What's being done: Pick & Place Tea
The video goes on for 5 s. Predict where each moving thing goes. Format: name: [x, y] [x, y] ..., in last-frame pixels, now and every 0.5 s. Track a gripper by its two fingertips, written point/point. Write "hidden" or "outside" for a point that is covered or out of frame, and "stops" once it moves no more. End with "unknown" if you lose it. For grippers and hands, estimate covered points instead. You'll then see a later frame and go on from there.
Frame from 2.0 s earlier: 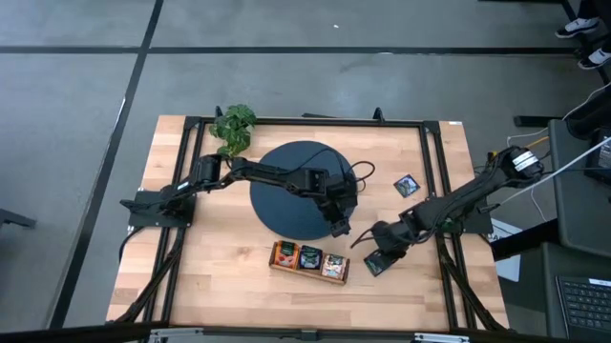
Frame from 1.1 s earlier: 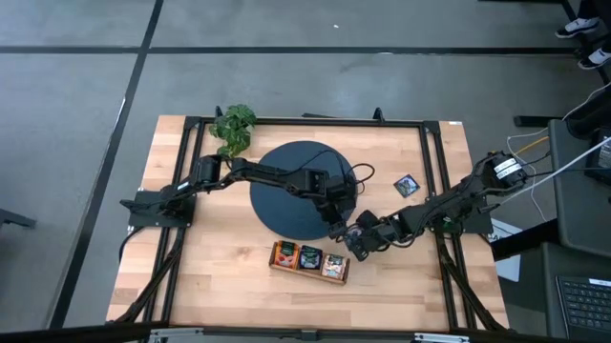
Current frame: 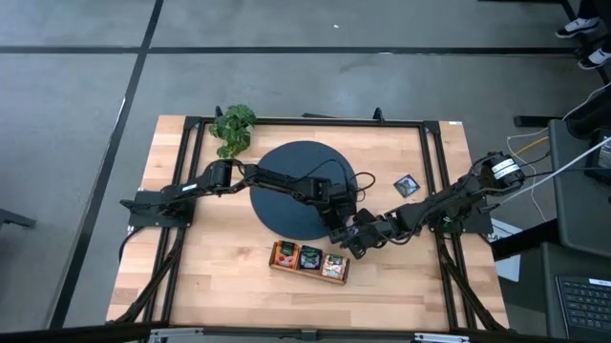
dark blue tea packet: [351, 236] [351, 236] [351, 236] [350, 236] [350, 235] [350, 235] [349, 233] [348, 225] [352, 211] [352, 195] [341, 182]
robot's left gripper: [345, 236]/[347, 240] [344, 235]/[344, 235] [338, 234]/[338, 234] [339, 235]/[339, 235] [339, 235]/[339, 235] [341, 235]/[341, 235] [343, 233]/[343, 234] [353, 207]/[354, 209] [359, 212]/[360, 213] [332, 192]/[333, 192] [322, 172]/[322, 171]
robot's right gripper: [353, 240]/[353, 240] [354, 240]/[354, 240] [360, 241]/[361, 240] [362, 237]/[364, 236] [355, 239]/[363, 236] [359, 236]/[360, 236] [358, 236]/[358, 236] [355, 228]/[355, 228] [362, 214]/[362, 214] [361, 204]/[361, 204] [351, 187]/[351, 187]

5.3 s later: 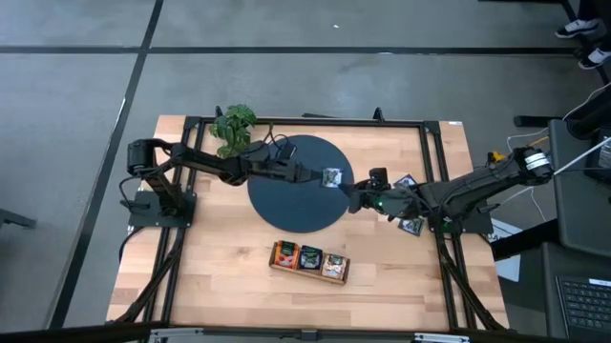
dark blue tea packet: [331, 178] [328, 178] [327, 175] [327, 180] [325, 203] [316, 225] [303, 239] [308, 255] stops
robot's left gripper: [322, 176]/[323, 175] [319, 175]/[320, 175] [320, 180]/[320, 180] [321, 177]/[321, 177] [319, 200]/[319, 200] [305, 222]/[305, 222] [297, 234]/[297, 234] [307, 254]/[307, 254] [307, 251]/[307, 251] [307, 251]/[307, 252] [310, 238]/[310, 245]
robot's right gripper: [340, 185]/[340, 185] [338, 185]/[338, 185] [336, 182]/[336, 182] [335, 183]/[336, 183] [340, 214]/[343, 214] [356, 233]/[360, 233] [383, 249]/[389, 249] [386, 248]/[391, 247] stops

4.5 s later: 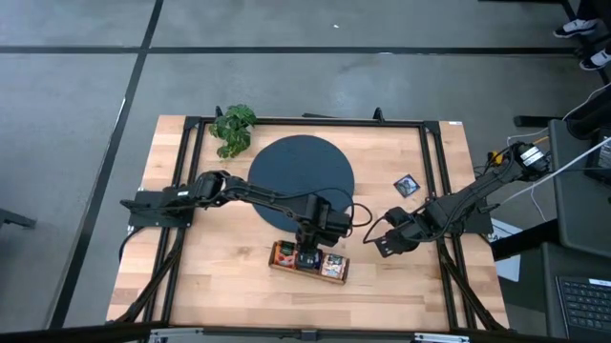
dark blue tea packet: hidden hidden hidden hidden hidden hidden [384, 217] [377, 216] [369, 214] [362, 212] [359, 211]
robot's left gripper: [307, 251]/[307, 252] [310, 238]/[310, 245] [337, 217]/[336, 223] [332, 199]/[332, 203] [316, 179]/[317, 183] [312, 179]/[313, 182] [319, 174]/[319, 178] [324, 172]/[324, 175] [322, 167]/[323, 169] [327, 179]/[327, 181] [336, 189]/[336, 189]
robot's right gripper: [389, 247]/[394, 245] [388, 246]/[393, 244] [403, 237]/[409, 235] [408, 233]/[414, 232] [397, 223]/[403, 223] [381, 216]/[386, 216] [359, 204]/[364, 206] [384, 214]/[389, 215] [380, 216]/[381, 216] [360, 210]/[362, 210] [371, 210]/[371, 210]

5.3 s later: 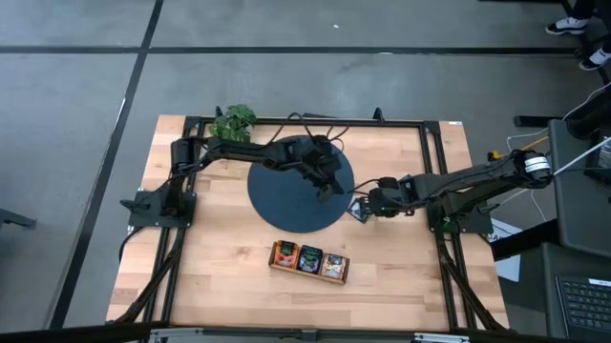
robot's left gripper: [344, 193]/[344, 193] [351, 205]/[351, 205] [353, 210]/[353, 210] [351, 212]/[351, 212] [351, 213]/[351, 213] [354, 213]/[354, 213] [356, 212]/[356, 212] [351, 215]/[351, 215] [352, 215]/[352, 215] [352, 215]/[352, 216] [340, 205]/[340, 205]
robot's right gripper: [374, 211]/[374, 211] [385, 217]/[385, 217] [392, 226]/[392, 226] [389, 221]/[390, 221] [372, 211]/[380, 216] [374, 209]/[380, 213] [374, 209]/[379, 211] [374, 208]/[379, 211] [375, 210]/[380, 212] [374, 211]/[375, 212] [368, 213]/[369, 213]

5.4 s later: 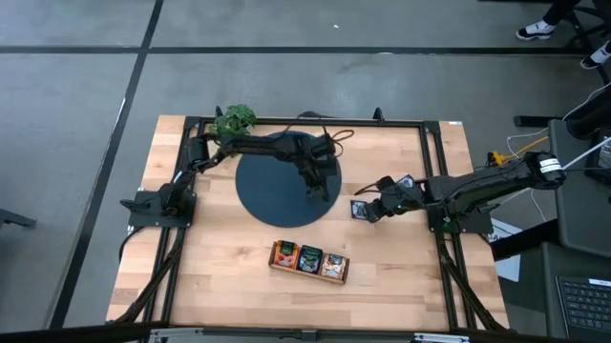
dark blue tea packet: [361, 211] [352, 211] [344, 207] [336, 199] [328, 193] [327, 197] [325, 196] [320, 188] [315, 162] [325, 148] [332, 148]
robot's left gripper: [331, 199]/[331, 202] [315, 189]/[315, 194] [320, 185]/[319, 189] [322, 184]/[321, 188] [322, 191]/[320, 195] [322, 184]/[320, 188] [319, 191]/[317, 195] [317, 193]/[317, 193] [304, 160]/[304, 160] [324, 154]/[323, 154] [326, 152]/[326, 152]
robot's right gripper: [367, 209]/[367, 209] [359, 200]/[360, 200] [347, 212]/[347, 211] [337, 200]/[337, 200] [333, 192]/[333, 192] [333, 197]/[334, 197] [332, 193]/[332, 193] [331, 194]/[333, 192] [329, 178]/[331, 176] [330, 168]/[333, 166] [330, 165]/[332, 161]

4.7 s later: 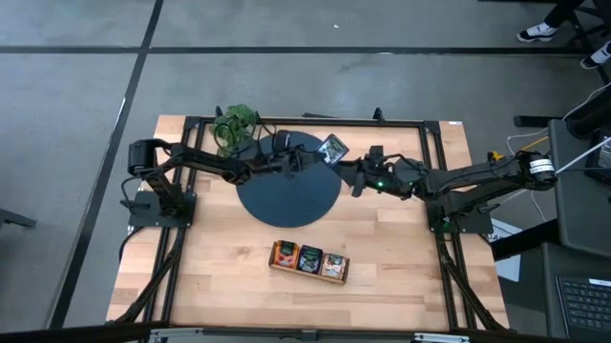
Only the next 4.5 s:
dark blue tea packet: [332, 150] [332, 147] [333, 147] [334, 150] [327, 173] [326, 195] [325, 203] [325, 207] [318, 232] [312, 253]
robot's left gripper: [326, 154]/[326, 155] [325, 148]/[325, 148] [326, 153]/[326, 153] [326, 156]/[326, 156] [325, 171]/[322, 173] [324, 189]/[322, 190] [325, 195]/[323, 196] [324, 196]/[324, 196] [321, 223]/[321, 223] [311, 249]/[311, 249]
robot's right gripper: [330, 165]/[332, 162] [329, 167]/[331, 164] [330, 164]/[333, 160] [331, 161]/[332, 161] [328, 183]/[328, 182] [329, 202]/[329, 202] [331, 212]/[331, 212] [332, 213]/[332, 213] [343, 230]/[344, 228] [348, 226]/[350, 225]

